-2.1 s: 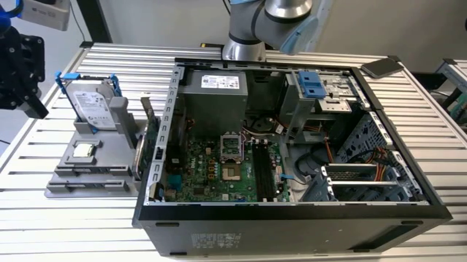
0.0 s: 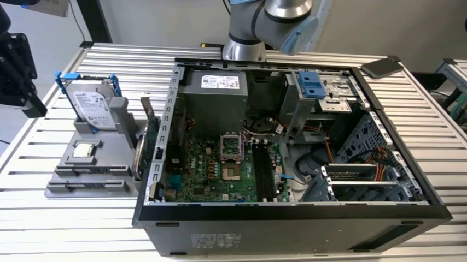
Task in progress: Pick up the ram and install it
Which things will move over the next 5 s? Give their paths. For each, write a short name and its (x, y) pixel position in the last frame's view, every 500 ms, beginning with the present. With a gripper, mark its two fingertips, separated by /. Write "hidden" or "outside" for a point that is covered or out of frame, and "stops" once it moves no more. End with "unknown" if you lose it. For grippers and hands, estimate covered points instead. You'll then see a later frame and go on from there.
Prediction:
gripper: (38, 113)/(38, 113) (38, 113)/(38, 113) (38, 113)/(38, 113) (39, 86)/(26, 130) (39, 86)/(26, 130) (41, 87)/(26, 131) (46, 91)/(27, 135) (49, 95)/(30, 139) (52, 98)/(33, 142) (55, 102)/(36, 146) (57, 105)/(38, 149)

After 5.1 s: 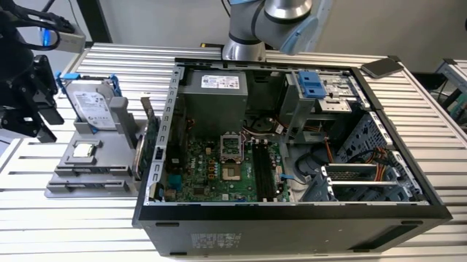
gripper: (57, 106)/(38, 149) (59, 108)/(40, 151) (62, 112)/(44, 155) (65, 116)/(47, 159) (68, 120)/(50, 163) (71, 124)/(53, 166) (73, 127)/(56, 170) (76, 131)/(59, 173) (77, 135)/(61, 177) (79, 140)/(63, 182) (81, 144)/(65, 187)

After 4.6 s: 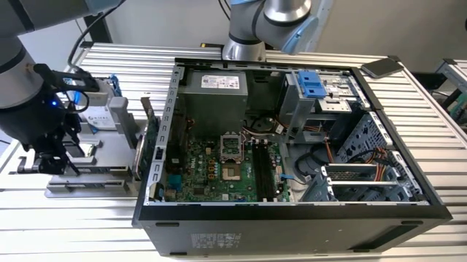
gripper: (79, 141)/(63, 183) (81, 145)/(65, 188) (84, 148)/(68, 190) (86, 151)/(69, 193) (88, 155)/(72, 196) (90, 157)/(74, 199) (92, 159)/(77, 199) (95, 160)/(80, 200) stops

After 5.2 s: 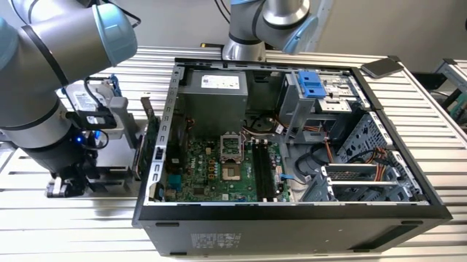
RAM stick: (88, 186) (88, 184) (87, 182) (84, 180) (79, 173) (73, 167) (68, 160) (62, 153) (55, 145) (47, 136) (40, 126)
gripper: (93, 175)/(87, 193) (91, 185)/(91, 185) (91, 185)/(91, 185) (89, 181)/(89, 181) (84, 175)/(84, 175) (79, 169)/(79, 169) (74, 162)/(74, 162) (69, 154)/(69, 154) (63, 146)/(63, 146) (56, 137)/(56, 137) (49, 127)/(49, 127)

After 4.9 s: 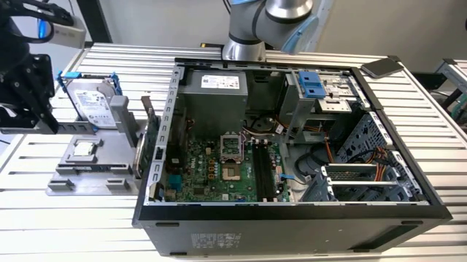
RAM stick: (42, 128) (34, 117) (26, 106) (24, 104) (32, 104) (49, 105) (64, 105) (79, 105) (94, 105) (109, 105) (122, 105)
gripper: (51, 129)/(51, 129) (43, 118)/(43, 118) (34, 107)/(34, 107) (33, 106)/(33, 106) (41, 106)/(41, 106) (56, 106)/(56, 106) (72, 106)/(72, 106) (88, 107)/(88, 107) (104, 107)/(104, 107) (119, 107)/(119, 107) (133, 107)/(133, 107)

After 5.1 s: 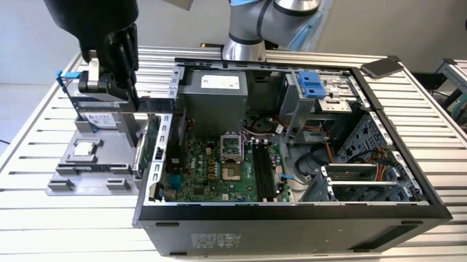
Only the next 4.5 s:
RAM stick: (125, 105) (139, 103) (150, 101) (166, 99) (178, 97) (192, 95) (207, 93) (221, 92) (236, 92) (245, 91)
gripper: (135, 106)/(135, 106) (148, 105)/(148, 105) (161, 103)/(161, 103) (173, 101)/(173, 101) (186, 99)/(186, 99) (198, 97)/(198, 97) (212, 96)/(212, 96) (227, 94)/(227, 94) (242, 93)/(242, 93) (256, 93)/(256, 93)

